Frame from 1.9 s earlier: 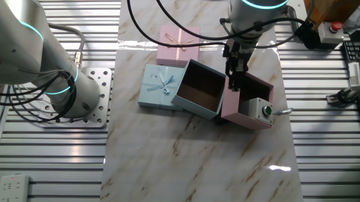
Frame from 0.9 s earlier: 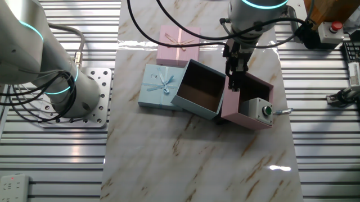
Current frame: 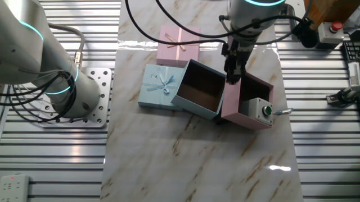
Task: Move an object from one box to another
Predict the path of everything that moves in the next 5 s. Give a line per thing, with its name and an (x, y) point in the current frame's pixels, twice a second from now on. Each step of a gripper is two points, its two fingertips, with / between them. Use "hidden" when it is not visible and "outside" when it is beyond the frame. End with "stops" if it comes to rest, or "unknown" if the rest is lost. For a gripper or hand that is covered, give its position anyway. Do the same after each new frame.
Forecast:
gripper: (229, 66)/(229, 82) (229, 73)/(229, 76) (229, 74)/(229, 74) (229, 74)/(229, 74) (236, 72)/(236, 72) (234, 71)/(234, 71) (233, 72)/(233, 72) (236, 71)/(236, 71) (239, 69)/(239, 69) stops

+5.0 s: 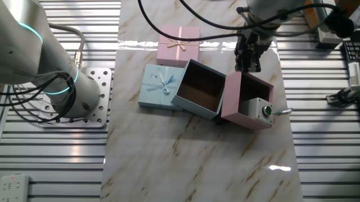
gripper: (238, 69)/(238, 69) (239, 69)/(239, 69) (238, 69)/(238, 69) (238, 69)/(238, 69) (239, 69)/(239, 69) (238, 69)/(238, 69) (237, 69)/(237, 69) (238, 68)/(238, 68) (238, 68)/(238, 68) (239, 70)/(239, 70) (243, 77)/(243, 77)

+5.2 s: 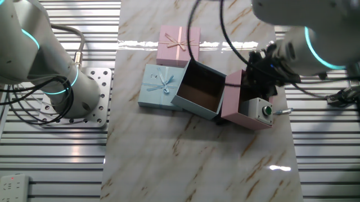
gripper: (246, 84)/(246, 84) (252, 91)/(252, 91) (256, 94)/(256, 94) (260, 100)/(260, 100) (264, 100)/(264, 100) (262, 100)/(262, 100) (264, 100)/(264, 100) (262, 100)/(262, 100) (265, 102)/(265, 102) (266, 105)/(266, 105) (269, 109)/(269, 109)

